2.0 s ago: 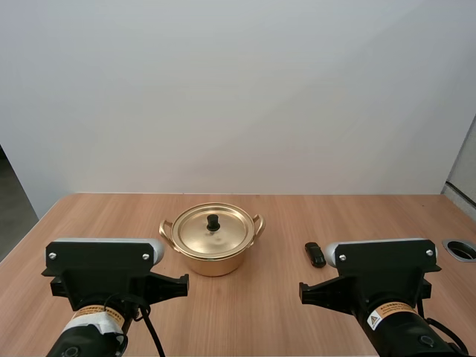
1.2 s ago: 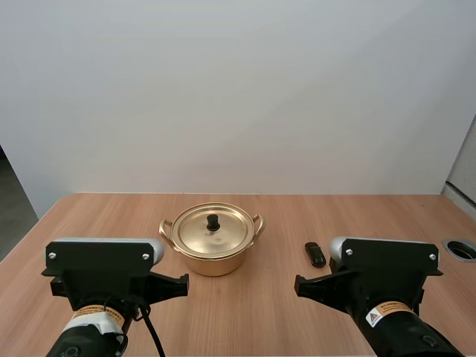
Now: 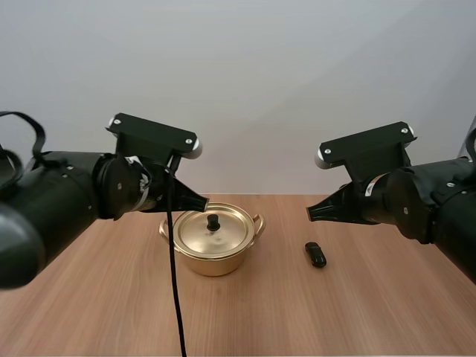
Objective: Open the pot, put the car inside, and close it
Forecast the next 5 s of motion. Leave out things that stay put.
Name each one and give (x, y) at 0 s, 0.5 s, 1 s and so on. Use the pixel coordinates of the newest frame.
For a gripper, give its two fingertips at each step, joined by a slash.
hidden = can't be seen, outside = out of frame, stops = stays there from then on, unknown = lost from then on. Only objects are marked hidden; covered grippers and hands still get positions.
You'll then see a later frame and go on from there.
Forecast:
gold pot lid with black knob: (213, 230) (213, 230) (213, 230) (213, 230) (213, 230) (213, 230) (215, 232) (207, 208) (198, 150) (201, 106) (207, 98)
black toy car: (315, 254) (315, 254) (315, 254) (315, 254) (315, 254) (315, 254) (317, 254) (321, 221) (289, 193) (245, 210) (231, 242)
robot's left gripper: (167, 186)/(168, 186) (186, 190)/(211, 207) (202, 203)/(226, 218) (206, 208)/(229, 221) (207, 210)/(230, 223) (208, 211)/(230, 223) (214, 215)/(224, 221) (211, 207)/(220, 213) (188, 131)/(199, 137) (195, 80)/(209, 85) (198, 80)/(212, 84)
robot's right gripper: (347, 200)/(352, 199) (318, 218)/(348, 208) (311, 228)/(339, 218) (308, 240)/(335, 231) (306, 247)/(332, 238) (307, 258)/(332, 250) (311, 259)/(326, 255) (313, 236)/(329, 232) (287, 178)/(302, 172) (226, 216)/(239, 208) (218, 237)/(239, 224)

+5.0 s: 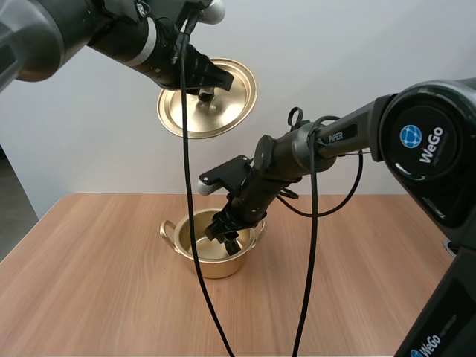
gold pot lid with black knob: (207, 98) (208, 116) (211, 155) (215, 205) (214, 225) (215, 232) stops
robot's left gripper: (198, 80)/(212, 84) (201, 93)/(215, 97) (200, 144)/(212, 149) (208, 192)/(219, 197) (209, 206)/(220, 211) (213, 215)/(223, 220) (211, 202)/(226, 208) (211, 136)/(211, 136) (200, 140)/(200, 140) (177, 176)/(177, 176) (157, 206)/(157, 206)
robot's right gripper: (219, 237)/(239, 224) (280, 198)/(281, 197) (314, 165)/(314, 165) (313, 165)/(313, 165) (313, 166)/(313, 166) (313, 166)/(313, 166) (313, 166)/(313, 166) (299, 171)/(299, 171) (288, 160)/(288, 160) (299, 185)/(299, 185) (320, 191)/(320, 191)

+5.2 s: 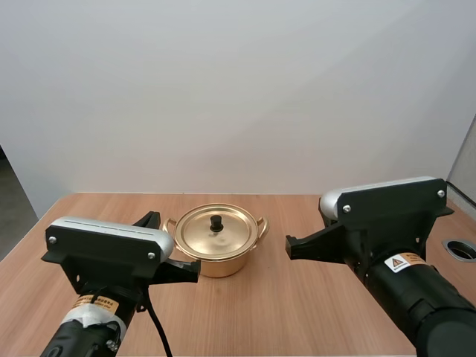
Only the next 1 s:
robot's left gripper: (157, 216)/(158, 216) (152, 249)/(152, 249) (152, 249)/(152, 249)
robot's right gripper: (323, 201)/(323, 201) (327, 244)/(327, 244) (329, 245)/(329, 245)

